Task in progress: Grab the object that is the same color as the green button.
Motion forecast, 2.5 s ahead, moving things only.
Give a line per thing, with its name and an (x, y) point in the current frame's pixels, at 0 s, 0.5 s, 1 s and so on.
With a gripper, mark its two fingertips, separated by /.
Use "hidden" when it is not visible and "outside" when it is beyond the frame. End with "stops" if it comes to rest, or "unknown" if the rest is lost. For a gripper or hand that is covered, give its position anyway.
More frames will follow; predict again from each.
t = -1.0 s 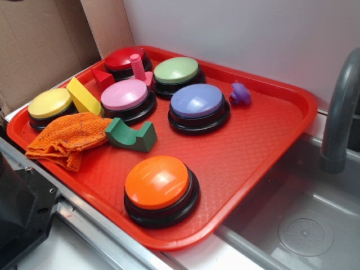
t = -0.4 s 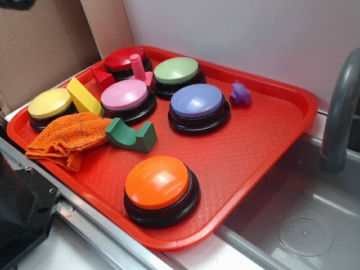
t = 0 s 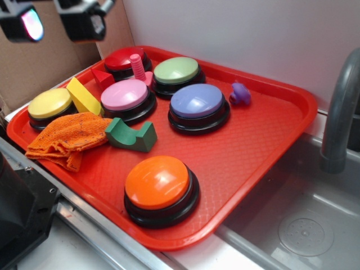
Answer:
green arch block: (132, 136) (132, 136) (133, 137) (134, 137) (133, 133) (128, 122)
robot's right gripper: (41, 44)/(90, 42) (96, 93)/(142, 90) (126, 119)/(169, 122) (140, 138)/(176, 143) (148, 141)/(167, 145) (141, 139)/(159, 141)

